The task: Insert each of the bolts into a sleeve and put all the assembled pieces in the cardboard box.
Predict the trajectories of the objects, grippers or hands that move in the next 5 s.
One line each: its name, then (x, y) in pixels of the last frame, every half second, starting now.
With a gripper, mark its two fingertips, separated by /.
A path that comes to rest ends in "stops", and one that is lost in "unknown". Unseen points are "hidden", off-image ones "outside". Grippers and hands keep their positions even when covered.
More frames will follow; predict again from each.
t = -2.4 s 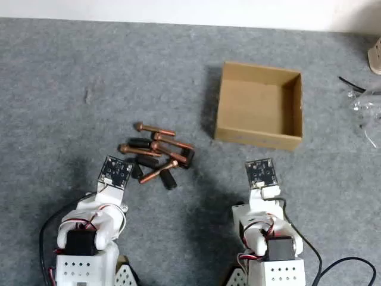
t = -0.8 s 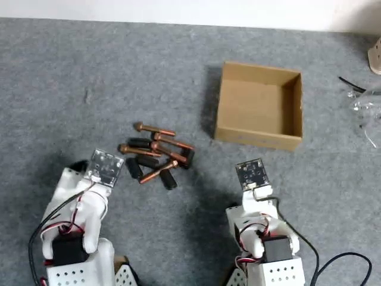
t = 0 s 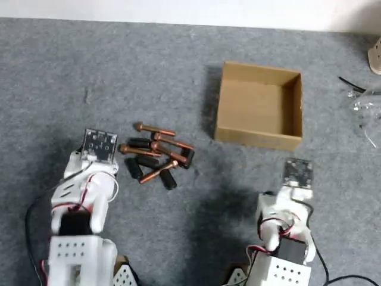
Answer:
left gripper: (85, 147)/(90, 148) (88, 152)/(94, 153) (90, 156)/(97, 156) stops
right gripper: (267, 192)/(273, 192) (236, 186)/(241, 185) (208, 179)/(213, 178) (192, 164)/(198, 162) (171, 166)/(180, 162) (181, 161)/(196, 161) (181, 160)/(198, 161) (179, 159)/(196, 159) (182, 156)/(198, 159) (182, 155)/(196, 158) (185, 154)/(197, 155)

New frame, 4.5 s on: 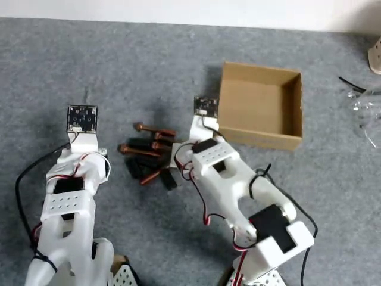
copper bolt: (173, 141) (173, 141) (173, 141) (173, 141) (173, 141) (173, 141) (173, 141) (173, 141) (173, 141) (172, 145) (170, 149)
copper bolt: (170, 150) (171, 149) (174, 152) (176, 154) (176, 154) (176, 154) (176, 154) (176, 154) (176, 154) (174, 156) (173, 158)
black sleeve: hidden hidden (190, 147) (196, 147) (205, 148) (214, 148) (217, 148) stops
left gripper: (90, 154)/(96, 154) (90, 154)/(96, 154) (90, 154)/(96, 154) (95, 150)/(104, 150) (105, 142)/(115, 142) (114, 134)/(127, 134) (121, 130)/(140, 125) (138, 138)/(157, 129) (130, 140)/(149, 127) (132, 137)/(147, 126) (135, 133)/(145, 125)
right gripper: (182, 155)/(196, 158) (185, 154)/(197, 155) (185, 150)/(197, 150) (190, 148)/(202, 147) (199, 147)/(211, 146) (208, 147)/(219, 145) (211, 147)/(223, 145) stops

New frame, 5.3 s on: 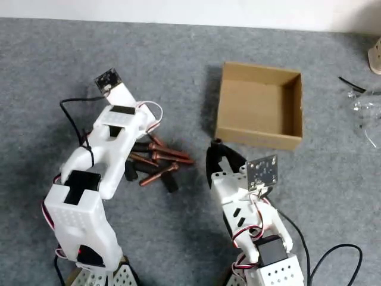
copper bolt: (150, 135) (142, 131) (135, 127) (133, 120) (166, 133) (171, 140) (171, 139) (172, 138) (171, 138) (169, 138) (168, 139)
copper bolt: (169, 151) (163, 149) (155, 148) (155, 148) (155, 148) hidden hidden hidden (155, 148) hidden hidden
black sleeve: (217, 148) (212, 150) (206, 151) (192, 153) (187, 157) (187, 157) (186, 159) (185, 161) stops
left gripper: (136, 131)/(144, 125) (130, 126)/(139, 122) (123, 120)/(133, 118) (118, 115)/(131, 112) (150, 125)/(165, 123) (156, 130)/(171, 128) (157, 128)/(173, 126) (159, 126)/(174, 125) (158, 125)/(174, 124) (156, 125)/(171, 123) (154, 125)/(169, 123)
right gripper: (211, 147)/(223, 145) (206, 148)/(218, 145) (199, 151)/(211, 146) (184, 153)/(197, 147) (179, 157)/(191, 150) (179, 158)/(191, 151) (178, 160)/(190, 152) (176, 162)/(189, 154) stops

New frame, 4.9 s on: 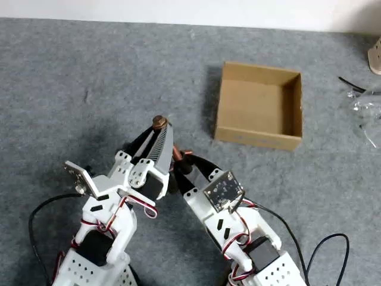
copper bolt: (168, 139) (167, 139) (165, 139) (171, 146) (179, 155) (185, 159) (189, 164) (189, 164) (206, 154) (228, 152) (235, 114)
black sleeve: (184, 163) (183, 163) (183, 164) (184, 164) (185, 164) (186, 163) (188, 163) (188, 163) (205, 154) (228, 153) (235, 114)
left gripper: (154, 125)/(170, 123) (152, 125)/(167, 123) (150, 126)/(165, 123) (157, 134)/(172, 132) (166, 144)/(181, 143) (168, 148)/(189, 147) (152, 138)/(192, 144) (109, 125)/(113, 125) (112, 136)/(116, 136) (103, 135)/(107, 136) (103, 135)/(107, 136)
right gripper: (176, 163)/(188, 155) (175, 163)/(188, 156) (175, 164)/(187, 157) (176, 164)/(188, 157) (177, 164)/(189, 157) (179, 163)/(192, 155) (179, 163)/(192, 155) (179, 164)/(192, 155) (198, 153)/(211, 147) (220, 152)/(233, 146) (229, 115)/(241, 111)

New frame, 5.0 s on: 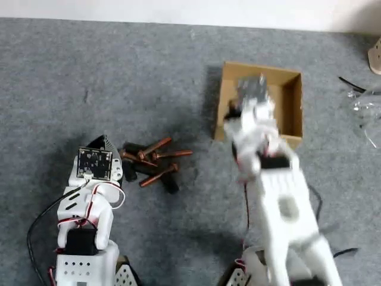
copper bolt: (235, 114) (237, 112) (238, 110) hidden (227, 111) stops
black sleeve: (235, 114) (236, 110) (238, 107) hidden (226, 108) stops
black sleeve: (170, 182) (170, 182) (170, 182) (170, 182) (170, 182) hidden hidden hidden hidden hidden (208, 173)
left gripper: (103, 135)/(107, 136) (103, 135)/(107, 136) (103, 135)/(107, 136) (103, 135)/(107, 136) (91, 134)/(94, 131) (88, 133)/(91, 129) (88, 133)/(91, 129) (88, 133)/(91, 129) (88, 133)/(91, 129) (89, 133)/(93, 130) (93, 133)/(97, 130)
right gripper: (229, 115)/(241, 111) (231, 111)/(246, 109) (231, 106)/(248, 105) (221, 101)/(239, 97) (178, 145)/(192, 136) (167, 165)/(180, 155) (166, 176)/(179, 167) (166, 184)/(179, 176) (173, 182)/(184, 175) (184, 179)/(195, 172) (201, 175)/(214, 169)

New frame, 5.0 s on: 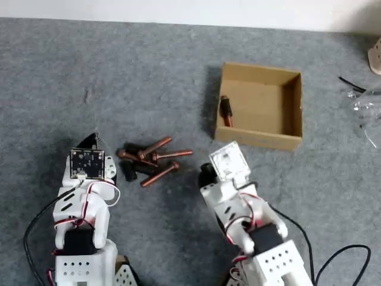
copper bolt: (172, 155) (172, 155) (172, 155) (172, 155) (172, 155) (172, 153) (171, 152) (176, 144) (179, 139) stops
left gripper: (93, 133)/(97, 130) (109, 125)/(117, 127) (122, 125)/(133, 132) (132, 136)/(142, 149) (139, 145)/(148, 162) (137, 143)/(146, 160) (134, 142)/(144, 156) (132, 139)/(141, 149) (129, 131)/(136, 139) (123, 122)/(130, 130) (118, 114)/(125, 120)

